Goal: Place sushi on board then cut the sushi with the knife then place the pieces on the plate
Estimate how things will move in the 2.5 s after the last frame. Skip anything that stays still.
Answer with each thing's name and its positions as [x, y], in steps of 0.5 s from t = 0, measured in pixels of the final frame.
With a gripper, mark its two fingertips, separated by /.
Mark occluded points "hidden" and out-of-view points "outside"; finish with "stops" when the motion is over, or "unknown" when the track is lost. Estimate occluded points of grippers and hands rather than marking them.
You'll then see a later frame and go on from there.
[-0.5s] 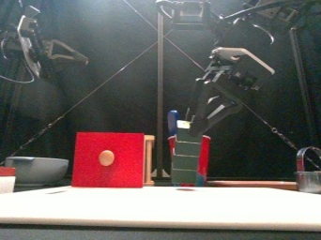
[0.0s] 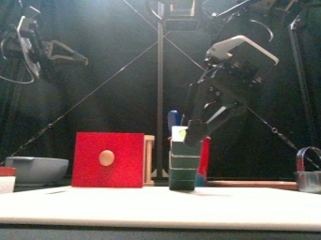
toy sushi roll: [185, 158] [188, 167] [192, 175] [193, 178] stops
left gripper: [87, 60]/[86, 65] [87, 62]/[85, 67] [86, 65]/[84, 69] [86, 67]/[84, 72] [86, 70]/[83, 74] [85, 72]/[83, 76]
right gripper: [188, 144]/[183, 130] [194, 127]/[189, 117] [200, 110]/[195, 104] [203, 106]/[197, 102] [204, 110]/[196, 107] [204, 115]/[195, 113]

